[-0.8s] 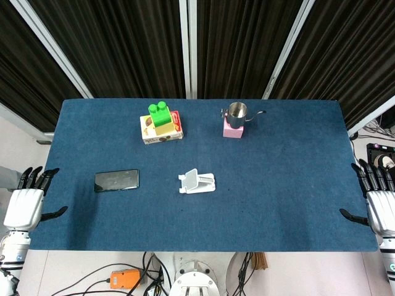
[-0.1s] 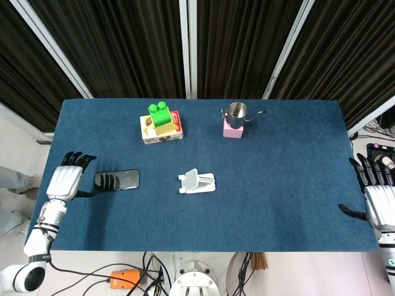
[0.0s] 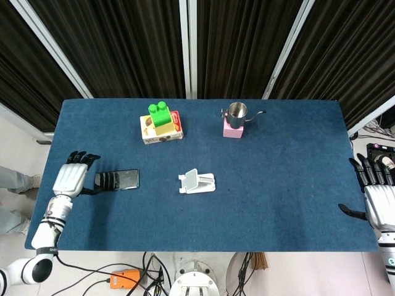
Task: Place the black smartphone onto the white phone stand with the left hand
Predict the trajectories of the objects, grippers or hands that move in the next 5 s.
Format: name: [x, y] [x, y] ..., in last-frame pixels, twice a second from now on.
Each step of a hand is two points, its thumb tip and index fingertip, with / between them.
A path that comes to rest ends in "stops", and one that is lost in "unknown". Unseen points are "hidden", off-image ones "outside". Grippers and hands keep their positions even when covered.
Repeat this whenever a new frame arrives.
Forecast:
black smartphone: [117, 180] [117, 180] [117, 180] [119, 180] [123, 176] [139, 171] [167, 170] [183, 172] [190, 173] [193, 175] [194, 176]
left robot hand: [101, 190]/[100, 157] [115, 195]/[115, 164] [119, 194]/[121, 168] [124, 192]/[124, 169] [129, 188]/[127, 165] [144, 183]/[142, 158] [171, 184]/[170, 158] [189, 184]/[185, 159] [197, 185]/[192, 161] [200, 186]/[195, 162] [201, 188]/[196, 160]
right robot hand: [339, 205]/[349, 158] [330, 208]/[336, 162] [335, 207]/[342, 162] [336, 209]/[345, 162] [337, 209]/[346, 162] [340, 207]/[350, 161] [344, 208]/[355, 161] stops

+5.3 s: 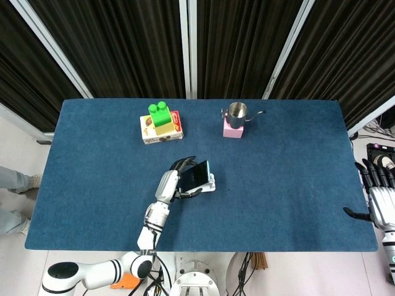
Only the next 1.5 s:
left robot hand: [202, 189]/[196, 157] [177, 189]/[170, 148] [107, 187]/[98, 145] [56, 192]/[39, 150]

